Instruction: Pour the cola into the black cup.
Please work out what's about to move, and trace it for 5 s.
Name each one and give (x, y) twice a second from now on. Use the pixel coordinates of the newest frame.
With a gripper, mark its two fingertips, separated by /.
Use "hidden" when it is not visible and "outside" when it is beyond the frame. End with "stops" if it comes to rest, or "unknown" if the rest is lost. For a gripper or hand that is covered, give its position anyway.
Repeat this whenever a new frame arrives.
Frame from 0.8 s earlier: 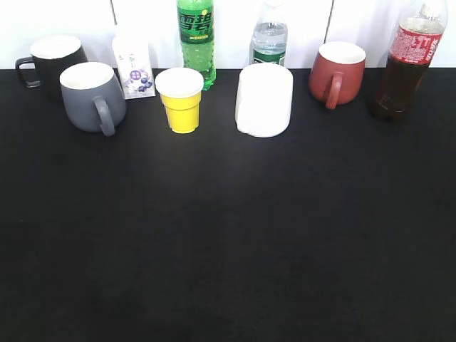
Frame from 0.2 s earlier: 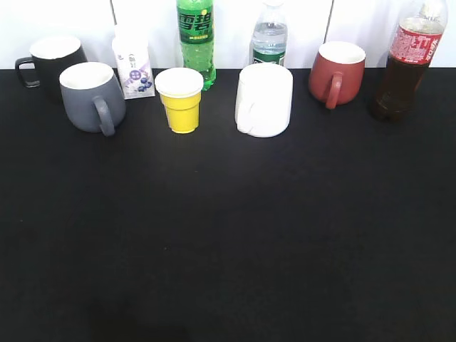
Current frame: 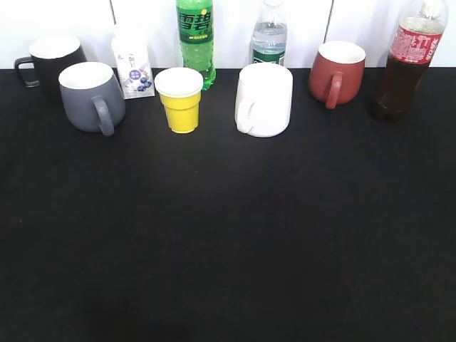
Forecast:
black mug with white interior: (56, 69) (56, 69) (46, 68) (55, 54) (70, 57) (82, 70) (104, 90) (147, 131) (191, 173) (192, 180) (193, 181)
cola bottle with red label: (409, 60) (409, 60) (409, 60) (409, 60) (409, 60) (410, 60) (389, 65) (342, 76) (296, 86) (290, 86) (287, 89)
robot's left gripper: outside (3, 81)/(26, 81) (19, 66)/(22, 65) outside (28, 34)/(32, 34) (40, 45)/(44, 46) (42, 46)/(46, 46) (145, 79)/(148, 81) (172, 123)/(174, 125) (172, 138)/(175, 140) (174, 132)/(177, 134)
robot's right gripper: outside outside outside outside (449, 102)/outside (390, 88)/(431, 89) (390, 82)/(412, 82) (319, 76)/(345, 61) (307, 102)/(319, 73) (314, 75)/(321, 45) (316, 74)/(320, 45)

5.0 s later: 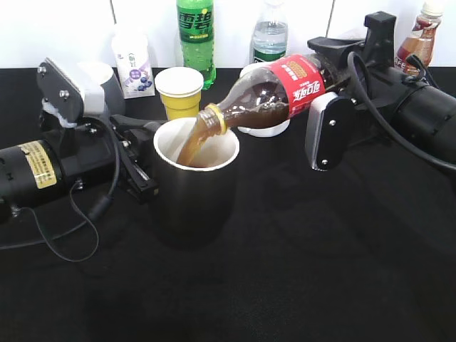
black mug with white interior: (193, 182) (194, 177) (187, 148) (100, 36) (28, 39) (48, 65) (53, 71) stops
cola bottle with red label: (287, 90) (288, 85) (336, 60) (351, 48) (351, 47) (355, 47) (381, 53) (411, 59) (400, 57) stops
robot's left gripper: (174, 132)/(177, 134) (176, 127)/(178, 129) (165, 108)/(167, 110) (72, 12)/(76, 12) outside/(0, 33) (25, 66)/(33, 65) outside/(4, 58) (35, 18)/(55, 22) (35, 19)/(55, 22) outside/(1, 149) outside
robot's right gripper: (316, 75)/(320, 45) (312, 78)/(319, 49) (304, 79)/(330, 67) (314, 73)/(340, 67) (316, 73)/(341, 67) (318, 73)/(344, 67) (426, 47)/(452, 46) (388, 79)/(408, 78) (379, 86)/(417, 84) outside outside

